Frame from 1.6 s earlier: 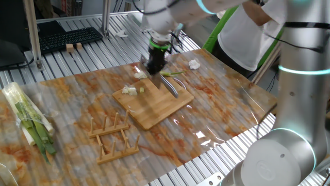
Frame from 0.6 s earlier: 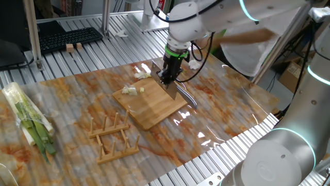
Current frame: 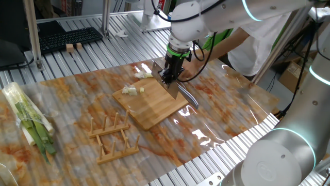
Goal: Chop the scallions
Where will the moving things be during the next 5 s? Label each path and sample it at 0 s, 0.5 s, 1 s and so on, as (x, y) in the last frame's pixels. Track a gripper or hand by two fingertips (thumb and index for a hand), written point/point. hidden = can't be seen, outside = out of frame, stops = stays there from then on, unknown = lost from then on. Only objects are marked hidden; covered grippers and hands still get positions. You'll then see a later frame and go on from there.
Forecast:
scallion stalk: (157, 75) (164, 83) (168, 88) stops
small white scallion piece: (141, 73) (147, 80) (151, 84) stops
human hand: (183, 75)/(179, 78) (199, 66)/(197, 69) (209, 60)/(207, 65) outside outside (246, 17)/(244, 19) (250, 18)/(248, 21) (250, 18)/(247, 21) (248, 18)/(246, 21) stops

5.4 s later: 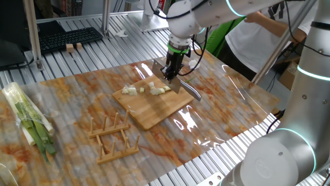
gripper: (168, 83)/(168, 83) (165, 83)/(165, 83) (165, 83)/(165, 83) (166, 83)/(166, 83) (173, 81)/(174, 81) (174, 81)/(174, 81) (173, 81)/(174, 81) (173, 81)/(174, 81) (174, 82)/(174, 82) (171, 89)/(171, 89) (172, 87)/(172, 87)

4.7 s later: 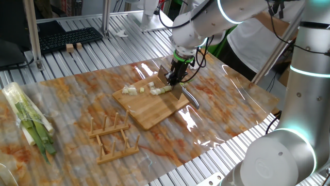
steel cleaver: (175, 86) (175, 85) (178, 83) (179, 79) (181, 76) (182, 76) (181, 78) (179, 81) (178, 83) (179, 80) (178, 79)
human hand: outside (248, 14)/(246, 17) (248, 14)/(246, 17) (248, 14)/(246, 17) (249, 14)/(246, 17) outside outside outside (279, 6)/(275, 9) (277, 4)/(273, 7) (276, 3)/(272, 6)
gripper: (171, 88)/(171, 88) (172, 87)/(172, 87) (173, 85)/(174, 85) (176, 81)/(176, 81) (177, 79)/(177, 79) (179, 80)/(179, 80) (178, 80)/(178, 80) (173, 85)/(174, 85) (173, 86)/(173, 85) (176, 83)/(176, 83) (174, 81)/(175, 81)

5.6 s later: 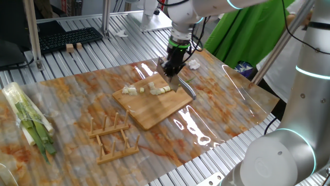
steel cleaver: (173, 78) (170, 80) (172, 83) (172, 84) (173, 86) (172, 87) (172, 87) (174, 85) (177, 81) stops
scallion stalk: (169, 88) (169, 88) (169, 88) (169, 88) (169, 88) (169, 88) (169, 88) (169, 88) (169, 88) (165, 90) (163, 90)
human hand: outside outside outside outside (232, 50)/(227, 56) (229, 51)/(223, 58) (229, 55)/(223, 61) (229, 57)/(223, 62) (197, 69)/(193, 74) (190, 74)/(188, 78) (188, 75)/(186, 79)
gripper: (168, 81)/(168, 81) (166, 84)/(166, 84) (169, 85)/(169, 85) (170, 85)/(170, 85) (170, 88)/(170, 88) (168, 90)/(168, 90) (168, 89)/(169, 89) (171, 86)/(171, 86) (173, 83)/(174, 83) stops

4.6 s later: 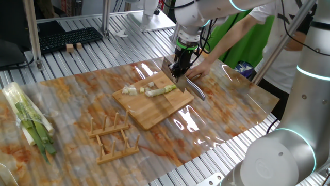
steel cleaver: (179, 79) (179, 79) (178, 79) (176, 79) (174, 81) (170, 84) (171, 84) (174, 82) (173, 80) (170, 79) (167, 78)
human hand: (189, 75)/(187, 79) (212, 55)/(209, 60) outside outside outside outside outside outside outside outside outside
gripper: (175, 81)/(175, 81) (175, 81)/(175, 81) (174, 81)/(175, 81) (172, 82)/(173, 82) (171, 83)/(171, 83) (166, 87)/(167, 87) (167, 87)/(167, 87) (170, 85)/(170, 85) (173, 83)/(173, 83) (172, 87)/(172, 87) (169, 90)/(169, 89)

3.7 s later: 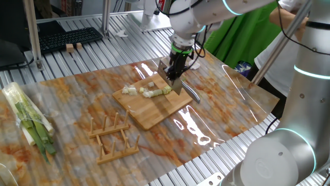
steel cleaver: (175, 81) (172, 80) (169, 79) (165, 78) (162, 77) (159, 75) (156, 74) (153, 73) (151, 72) (151, 71) (159, 73)
gripper: (172, 84)/(172, 84) (173, 84)/(174, 84) (169, 90)/(169, 90) (168, 89)/(169, 89) (166, 87)/(166, 87) (160, 83)/(160, 83) (153, 78)/(153, 78) (148, 74)/(148, 74) (146, 73)/(146, 72) (145, 72)/(145, 72) (159, 77)/(159, 77)

